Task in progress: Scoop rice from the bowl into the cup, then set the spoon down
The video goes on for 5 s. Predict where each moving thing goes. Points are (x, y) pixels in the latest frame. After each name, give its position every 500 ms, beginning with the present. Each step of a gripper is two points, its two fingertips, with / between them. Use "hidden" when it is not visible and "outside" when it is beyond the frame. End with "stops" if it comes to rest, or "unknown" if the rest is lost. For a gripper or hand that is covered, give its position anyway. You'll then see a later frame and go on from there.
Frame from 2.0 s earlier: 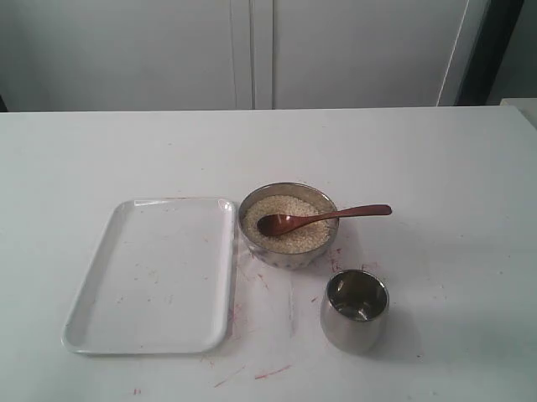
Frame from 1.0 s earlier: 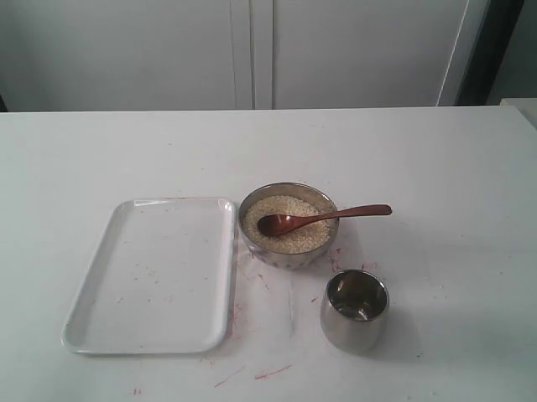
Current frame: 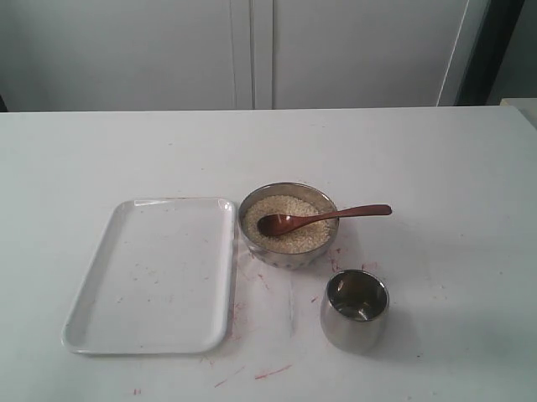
robot's right gripper: outside outside outside outside outside outside outside outside outside outside (329, 18)/(329, 18)

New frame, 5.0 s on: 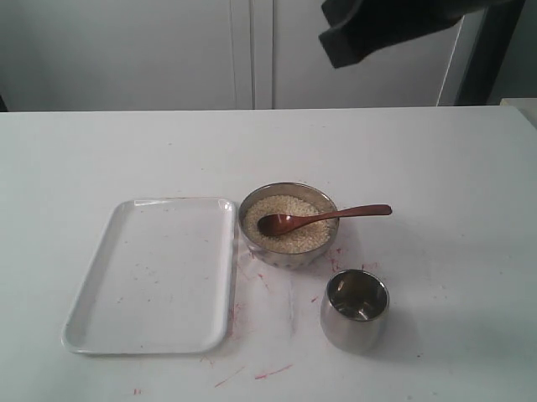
brown wooden spoon: (322, 219) (322, 219) (322, 219) (322, 219) (322, 219) (322, 219) (322, 219) (322, 219) (323, 216) (325, 211) (327, 206)
robot's right gripper: (329, 18)/(329, 18) (302, 114)/(302, 114) (344, 140)/(344, 140) (361, 157)/(361, 157) (377, 205)/(380, 174) (373, 234)/(375, 198) (362, 231)/(364, 195) (361, 238)/(363, 203) (359, 228)/(360, 210) (359, 225)/(360, 212) (364, 226)/(365, 213)

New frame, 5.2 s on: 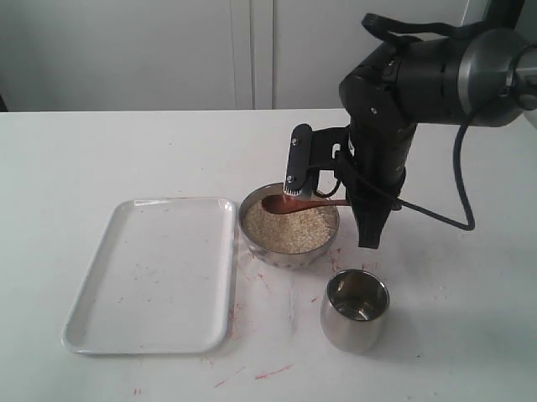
brown wooden spoon: (328, 203) (346, 186) (365, 168) (352, 184) (339, 199) (326, 214) (324, 218) (323, 222) (324, 220) (333, 215) (345, 212)
robot's right gripper: (366, 214)/(367, 200) (374, 200)/(374, 185) (396, 171)/(394, 155) (373, 194)/(370, 179) (372, 197)/(368, 182) (372, 205)/(368, 191) (364, 214)/(361, 199) (359, 226)/(358, 211) (363, 230)/(364, 215) (358, 230)/(362, 215) (373, 230)/(377, 215)

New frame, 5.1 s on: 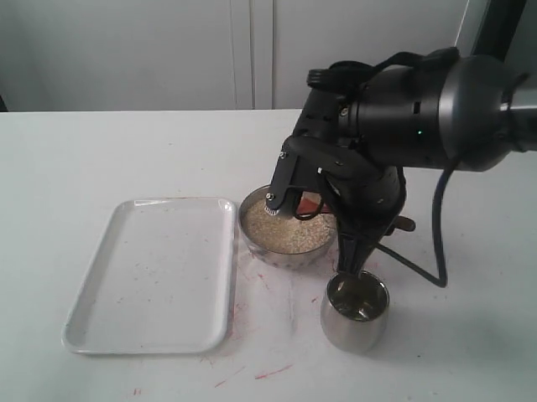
brown wooden spoon: (347, 212) (378, 230) (409, 248) (428, 262) (445, 275) (433, 263) (429, 259) (432, 256) (435, 255) (432, 252) (429, 250)
robot's right gripper: (377, 229)/(381, 214) (417, 240)/(421, 224) (469, 273)/(474, 255) (521, 304)/(523, 283) (531, 287)/(528, 266) (512, 272)/(508, 252) (496, 252)/(489, 233) (500, 242)/(490, 224) (494, 235)/(482, 218) (500, 219)/(488, 202) (479, 218)/(467, 201)

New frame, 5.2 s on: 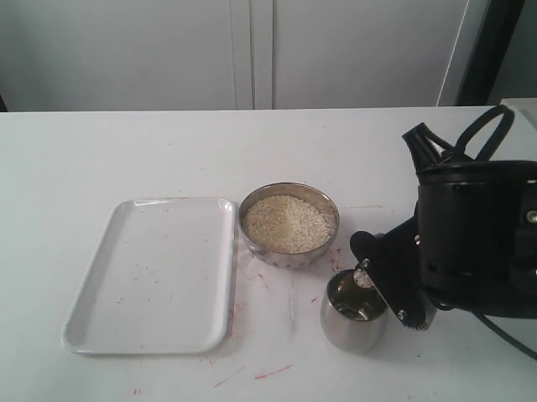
brown wooden spoon: (428, 250) (426, 249) (425, 248) (424, 248) (424, 247) (425, 242) (429, 239) (435, 239) (425, 242) (420, 244) (420, 234)
robot's right gripper: (482, 217)/(469, 201) (474, 215)/(461, 198) (474, 213)/(460, 197) (472, 216)/(459, 200) (474, 228)/(461, 211) (472, 209)/(460, 192) (484, 209)/(472, 191) (488, 221)/(476, 204) (469, 222)/(457, 206) (466, 225)/(453, 209) (466, 215)/(453, 200)

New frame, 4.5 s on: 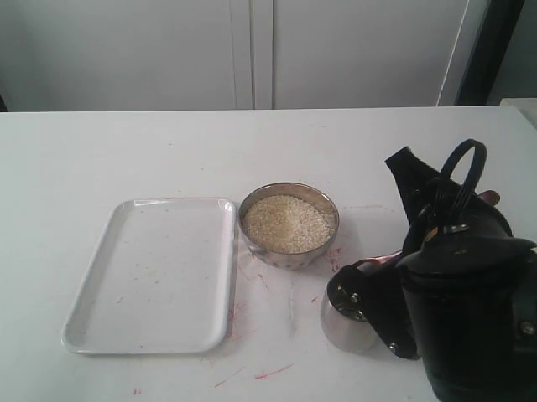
brown wooden spoon: (420, 244) (420, 234) (420, 236) (420, 238) (397, 218) (290, 147) (157, 127) (158, 162) (151, 189) (144, 216) (149, 234)
robot's right gripper: (466, 225)/(453, 209) (466, 215)/(453, 200) (469, 211)/(456, 196) (468, 219)/(454, 204) (457, 210)/(449, 193) (327, 195)/(339, 178) (172, 196)/(193, 188) (134, 228)/(156, 231) (79, 248)/(100, 253) (116, 261)/(134, 265) (129, 275)/(146, 278)

